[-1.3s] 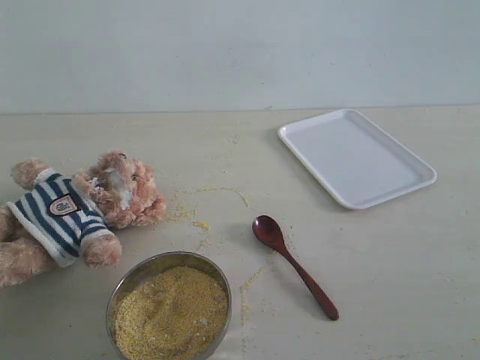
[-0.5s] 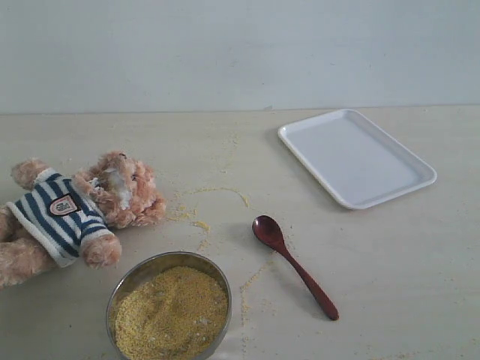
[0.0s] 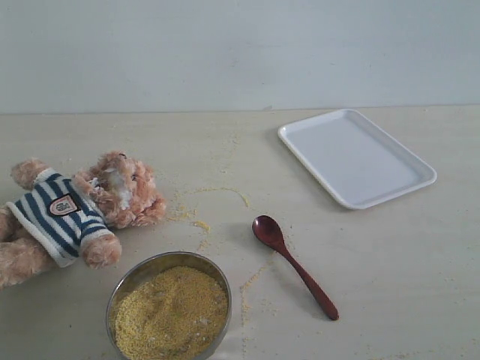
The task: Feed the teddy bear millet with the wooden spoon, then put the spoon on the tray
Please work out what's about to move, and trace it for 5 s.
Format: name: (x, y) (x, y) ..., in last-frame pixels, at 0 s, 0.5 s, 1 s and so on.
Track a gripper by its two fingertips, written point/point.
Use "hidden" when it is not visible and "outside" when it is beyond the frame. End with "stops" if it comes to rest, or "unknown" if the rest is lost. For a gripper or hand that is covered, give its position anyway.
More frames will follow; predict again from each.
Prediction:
teddy bear in striped sweater: (69, 219) (69, 219) (69, 219) (69, 219) (71, 225) (74, 229) (60, 199) (44, 195) (33, 213) (29, 201) (32, 192)
robot's left gripper: outside outside (24, 217)/(27, 218) outside/(23, 173) (3, 180)/(46, 213) (56, 220)/(89, 246) (45, 220)/(65, 230) (19, 165)/(50, 163) outside/(25, 214) (2, 205)/(33, 197) (3, 204)/(34, 196)

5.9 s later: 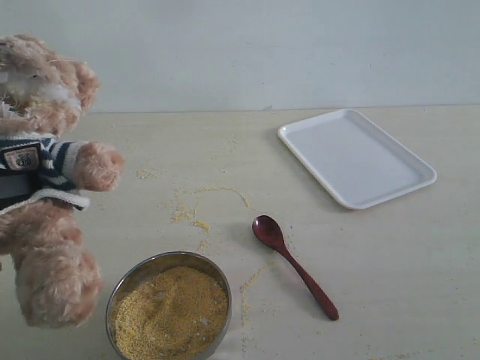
teddy bear in striped sweater: (36, 177) (28, 187) (25, 202) (39, 223) (40, 223) (42, 222) (43, 220) (45, 218) (45, 218) (30, 204) (31, 211)
dark red wooden spoon: (292, 263) (292, 263) (292, 263) (292, 263) (292, 263) (292, 263) (292, 263) (291, 264) (295, 247) (304, 229) hidden
robot's left gripper: (12, 192)/(41, 180) outside/(30, 182) outside/(20, 206) (14, 226)/(45, 224) (14, 226)/(45, 224) (19, 224)/(50, 219) (19, 224)/(51, 219) (24, 223)/(55, 217) (24, 223)/(55, 217) outside/(32, 205) (0, 216)/(34, 213)
robot's right gripper: outside (405, 204)/(406, 203) (321, 263)/(345, 249) (315, 281)/(334, 253) (299, 285)/(320, 257) (299, 291)/(320, 264) (296, 297)/(319, 271) (305, 294)/(313, 286) (313, 275)/(320, 267) (336, 256)/(340, 243) (278, 211)/(278, 193)

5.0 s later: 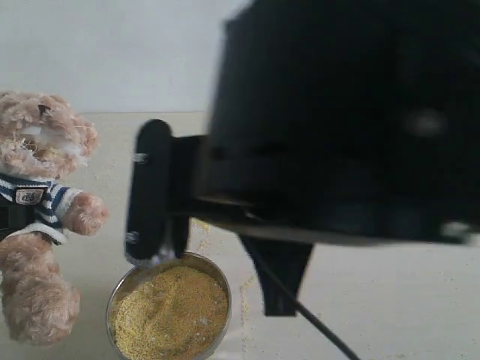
teddy bear in striped sweater: (31, 211) (31, 211) (30, 211) (30, 211) (31, 214) (35, 230) (39, 247) (38, 258) (44, 254) (70, 241) (84, 235)
dark red wooden spoon: hidden hidden hidden hidden (221, 303) (222, 289) (223, 275) (229, 261) (242, 246) (225, 193) (191, 128)
robot's left gripper: (0, 216)/(34, 213) (0, 216)/(34, 213) outside/(32, 212) outside/(31, 212) outside/(31, 212) outside/(31, 212) (23, 214)/(53, 209) (20, 294)/(50, 290) (1, 276)/(33, 272) (62, 262)/(88, 249) (101, 252)/(120, 234)
robot's right gripper: (278, 211)/(278, 193) (230, 231)/(224, 217) (244, 273)/(238, 258) (244, 309)/(239, 293) (261, 309)/(258, 293) (263, 306)/(263, 289) (264, 299)/(268, 286) (257, 289)/(262, 276) (270, 270)/(276, 257) (260, 225)/(266, 213) (208, 150)/(215, 140)

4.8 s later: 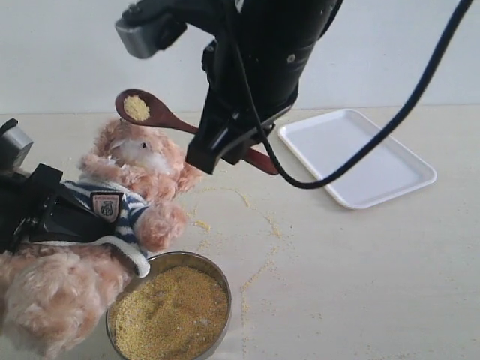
teddy bear in striped sweater: (84, 236) (85, 234) (85, 236) (84, 238) (79, 233) (73, 223) (73, 223) (70, 193) (60, 178) (57, 184) (56, 189)
dark red wooden spoon: (191, 130) (190, 126) (165, 123) (175, 133) hidden hidden (187, 97) (259, 65) (216, 248) hidden hidden
robot's left gripper: (98, 254)/(118, 236) (102, 251)/(121, 233) (104, 253)/(123, 236) (105, 254)/(123, 237) (101, 249)/(118, 233) (94, 239)/(111, 221) (94, 237)/(110, 222) (83, 209)/(101, 196) (66, 195)/(86, 181) (59, 200)/(81, 188) (53, 206)/(76, 194)
robot's right gripper: (224, 158)/(231, 146) (215, 158)/(221, 147) (199, 141)/(202, 126) (214, 147)/(214, 132) (212, 135)/(212, 119) (197, 132)/(198, 115) (230, 124)/(235, 107) (292, 102)/(301, 88) (254, 263)/(257, 247) (234, 265)/(230, 249) (236, 254)/(231, 239)

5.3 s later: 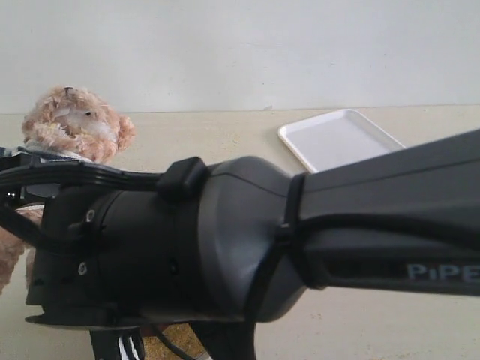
teddy bear in striped sweater: (55, 192) (55, 192) (55, 192) (55, 192) (55, 192) (59, 204) (64, 214) (67, 217) (70, 228) (72, 233) (72, 232)
dark red wooden spoon: (197, 313) (195, 319) hidden hidden (206, 286) (215, 270) (220, 235) (197, 181) (168, 154) (153, 146) hidden
robot's left gripper: (53, 206)/(76, 194) (53, 206)/(76, 194) (54, 206)/(77, 195) (54, 206)/(77, 195) (54, 206)/(77, 195) (57, 210)/(79, 199) (82, 224)/(99, 209) (85, 232)/(101, 216) (91, 259)/(106, 239) (94, 253)/(108, 231) (95, 251)/(109, 230)
robot's right gripper: (238, 290)/(233, 275) (237, 317)/(232, 300) (239, 295)/(235, 280) (239, 310)/(235, 293) (245, 294)/(243, 277) (255, 297)/(257, 282) (253, 253)/(259, 240) (232, 220)/(241, 208) (183, 184)/(194, 175) (187, 182)/(194, 170) (189, 165)/(191, 150)

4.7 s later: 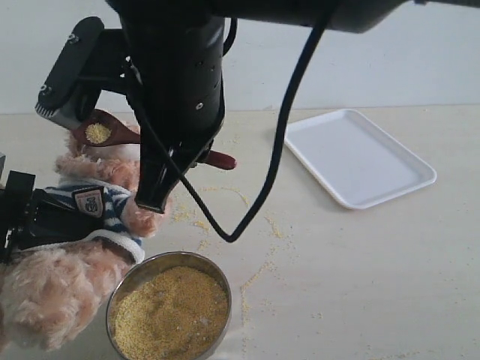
teddy bear in striped sweater: (72, 232) (72, 232) (72, 232) (72, 232) (72, 233) (73, 233) (73, 231) (72, 228) (60, 150) (58, 144) (59, 152)
dark red wooden spoon: (149, 140) hidden hidden hidden hidden (177, 56) (287, 140) (397, 224) (281, 196) (271, 196) (265, 191)
robot's left gripper: (95, 252)/(109, 230) (95, 251)/(109, 230) (95, 251)/(109, 230) (95, 251)/(109, 230) (95, 249)/(109, 229) (94, 249)/(108, 230) (94, 248)/(108, 231) (91, 242)/(106, 225) (83, 165)/(94, 139) (82, 156)/(92, 131) (80, 165)/(92, 141)
robot's right gripper: (186, 162)/(191, 149) (180, 161)/(181, 146) (179, 146)/(180, 131) (163, 142)/(163, 127) (153, 141)/(154, 125) (210, 95)/(221, 82) (359, 72)/(372, 60) (429, 255)/(436, 240) (306, 221)/(311, 207) (297, 219)/(301, 206) (291, 214)/(295, 201)

